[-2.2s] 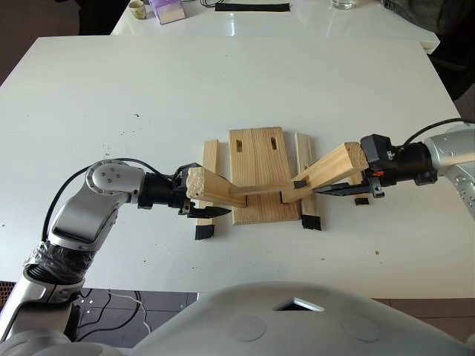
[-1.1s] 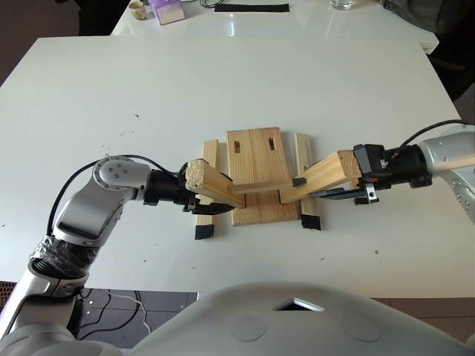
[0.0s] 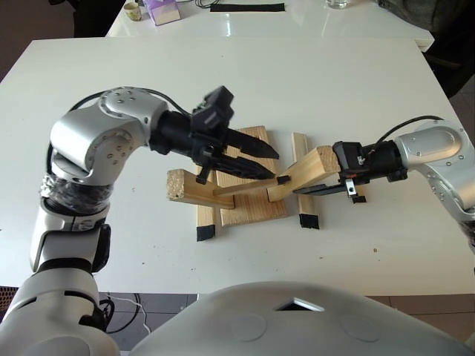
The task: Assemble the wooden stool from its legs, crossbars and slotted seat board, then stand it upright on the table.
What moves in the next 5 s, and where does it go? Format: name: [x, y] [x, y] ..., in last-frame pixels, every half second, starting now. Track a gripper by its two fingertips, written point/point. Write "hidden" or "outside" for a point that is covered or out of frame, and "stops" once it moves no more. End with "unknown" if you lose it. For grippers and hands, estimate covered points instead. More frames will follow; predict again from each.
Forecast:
slotted wooden seat board: [248, 176] [245, 176] [242, 174] [247, 171] [245, 172] [241, 174] [267, 162] [288, 153] stops
wooden stool leg: [202, 192] [199, 190] [195, 189] [202, 182] [203, 188] [203, 196] [225, 157] [243, 127] stops
wooden stool leg: [304, 175] [299, 173] [296, 173] [304, 173] [302, 171] [298, 167] [310, 163] [321, 159] stops
short wooden crossbar: [251, 186] [247, 185] [244, 184] [251, 182] [251, 183] [249, 185] [266, 165] [279, 148] stops
wooden stool leg with taped end: [206, 191] [205, 191] [203, 191] [207, 189] [207, 189] [206, 189] [205, 190] [204, 190] [203, 190] [197, 188] [197, 188]
wooden stool leg with taped end: [304, 180] [304, 180] [304, 180] [308, 181] [309, 182] [309, 182] [315, 185] [320, 188] [326, 191] [350, 201] [351, 201]
short wooden crossbar with taped ends: [354, 179] [354, 179] [353, 179] [359, 182] [359, 182] [358, 182] [359, 182] [359, 182] [361, 183] [370, 183] [371, 183]
left gripper: [280, 157]/[275, 177] [282, 172]/[275, 186] [233, 91]/[234, 112] [201, 152]/[201, 178] [209, 180]/[207, 207] [225, 188]/[220, 214] [221, 161]/[223, 192] [223, 146]/[229, 180] [239, 170]/[247, 202] [231, 174]/[238, 206] [258, 176]/[265, 211]
right gripper: [294, 171]/[292, 191] [290, 169]/[288, 189] [287, 169]/[285, 189] [294, 169]/[292, 190] [292, 167]/[291, 188] [287, 165]/[286, 185] [302, 161]/[299, 182] [317, 156]/[313, 178] [337, 152]/[332, 176] [353, 150]/[346, 172] [334, 94]/[322, 116]

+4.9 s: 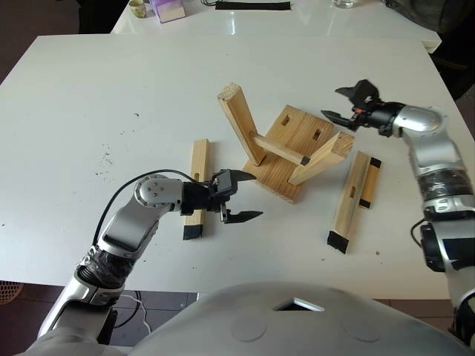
slotted wooden seat board: [288, 153] [298, 154] [295, 165] [289, 182] [285, 180] [273, 177] [266, 176] stops
wooden stool leg: [243, 127] [253, 113] [268, 97] [291, 96] [293, 96] [295, 95] [299, 96] stops
wooden stool leg: [321, 159] [314, 161] [260, 145] [233, 130] [232, 124] [227, 109] [227, 102] stops
short wooden crossbar: [279, 148] [281, 142] [264, 123] [265, 121] [265, 118] [262, 110] stops
short wooden crossbar with taped ends: [370, 182] [373, 184] [375, 186] [379, 189] stops
left gripper: [257, 178]/[263, 213] [265, 170]/[272, 202] [235, 140]/[247, 168] [222, 132]/[237, 161] [228, 151]/[241, 182] [224, 145]/[237, 174] [221, 143]/[233, 170] [211, 143]/[227, 169] [195, 145]/[217, 169] [192, 153]/[216, 174] [198, 152]/[221, 174]
right gripper: [335, 90]/[321, 111] [333, 110]/[329, 133] [316, 146]/[315, 170] [312, 160]/[309, 183] [331, 141]/[322, 163] [312, 151]/[305, 172] [309, 158]/[301, 179] [343, 155]/[326, 176] [384, 158]/[361, 170] [393, 173]/[383, 169] [385, 186]/[377, 183]

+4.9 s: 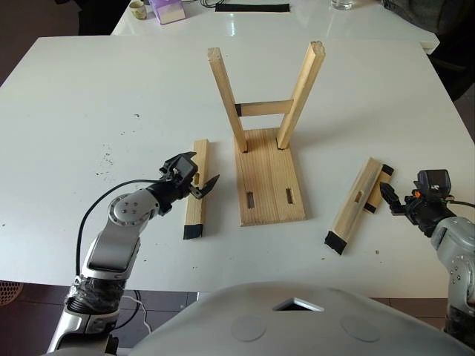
short wooden crossbar with taped ends: [379, 188] [378, 188] [383, 186] [389, 146] [357, 47] [300, 77] [283, 103] [273, 123] [200, 129] [178, 157] [179, 169]
left gripper: [197, 153]/[220, 174] [205, 151]/[228, 173] [199, 144]/[223, 165] [194, 123]/[220, 146] [233, 68]/[255, 107] [283, 59]/[296, 105] [298, 87]/[304, 122] [292, 109]/[296, 132] [215, 120]/[217, 136] [190, 150]/[190, 164] [191, 163]/[191, 177]
right gripper: [389, 185]/[381, 182] [368, 191]/[360, 187] [381, 191]/[370, 189] [399, 153]/[383, 156] [371, 57]/[357, 71] [319, 83]/[311, 105] [301, 103]/[297, 128] [290, 116]/[288, 138] [328, 120]/[320, 139] [337, 122]/[323, 138] [330, 124]/[317, 141]

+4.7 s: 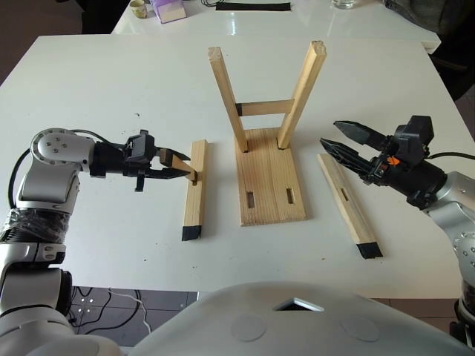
wooden stool leg with taped end: [195, 190] [193, 195] [192, 199] [196, 200] [202, 195] [205, 182] [204, 177] stops
short wooden crossbar with taped ends: [180, 166] [179, 172] [181, 176] [188, 177] [195, 172] [195, 159] stops
left gripper: [191, 159]/[191, 173] [192, 167]/[191, 180] [195, 172]/[195, 185] [203, 176]/[203, 190] [209, 172]/[213, 192] [210, 143]/[219, 162] [205, 107]/[217, 128] [210, 97]/[220, 115] [219, 106]/[227, 121] [222, 151]/[229, 167] [226, 197]/[231, 214]
right gripper: [333, 123]/[320, 139] [327, 125]/[314, 141] [321, 129]/[309, 146] [316, 136]/[304, 152] [317, 134]/[305, 150] [318, 131]/[306, 146] [318, 130]/[306, 145] [316, 132]/[304, 147] [314, 135]/[301, 150] [315, 139]/[302, 154] [315, 143]/[303, 157]

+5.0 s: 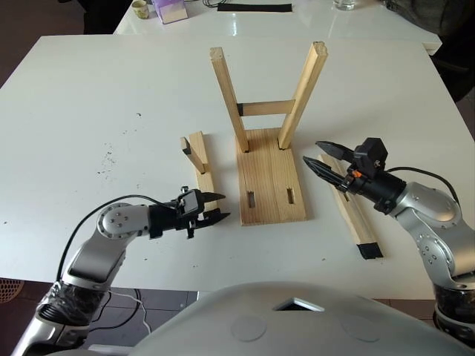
wooden stool leg with taped end: [204, 177] [203, 173] [202, 168] [200, 164] [190, 151] [177, 93] [223, 48] [307, 81] [316, 97] [321, 121] [325, 145]
short wooden crossbar with taped ends: [193, 156] [192, 152] [191, 147] [190, 142] [182, 132] [163, 69] [179, 13] [213, 39] [223, 68] [242, 102] [261, 136]
left gripper: [226, 197]/[231, 214] [212, 189]/[221, 204] [199, 181]/[211, 194] [186, 174]/[200, 184] [178, 162]/[193, 170] [166, 104]/[182, 113] [196, 63]/[214, 85] [250, 109]/[263, 143] [255, 123]/[268, 156] [241, 127]/[254, 157] [227, 132]/[240, 158]
right gripper: [315, 143]/[303, 157] [317, 146]/[304, 159] [319, 149]/[306, 161] [321, 151]/[307, 163] [318, 153]/[305, 165] [322, 135]/[308, 151] [330, 96]/[314, 121] [324, 79]/[311, 109] [301, 108]/[284, 135] [305, 126]/[293, 152] [309, 145]/[303, 170]

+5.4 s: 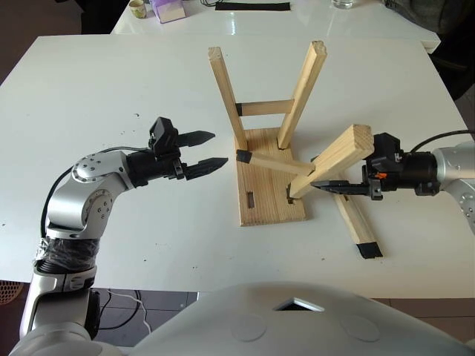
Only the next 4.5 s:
slotted wooden seat board: [268, 176] [268, 176] [271, 175] [273, 173] [268, 171] [262, 168] stops
wooden stool leg with taped end: [329, 164] [338, 175] [339, 170] [332, 168] [324, 167] [316, 165] stops
wooden stool leg with taped end: [348, 205] [348, 205] [349, 205] [349, 205] [348, 204] [347, 204] [366, 132] [386, 61] [390, 8] [337, 32]
short wooden crossbar with taped ends: [276, 163] [281, 177] [286, 175] [281, 176] [273, 173] [266, 171] stops
left gripper: [215, 135]/[229, 159] [215, 136]/[228, 159] [217, 137]/[230, 160] [209, 136]/[224, 158] [185, 132]/[203, 151] [161, 129]/[183, 145] [176, 83]/[199, 94] [190, 37]/[216, 43] [213, 4]/[239, 12] [269, 24]/[289, 63]
right gripper: [312, 159]/[310, 184] [315, 170]/[317, 196] [319, 167]/[321, 191] [326, 172]/[323, 193] [348, 182]/[332, 202] [370, 193]/[341, 210] [385, 131]/[359, 145] [400, 68]/[376, 80] [403, 28]/[383, 42] [360, 73]/[347, 112]

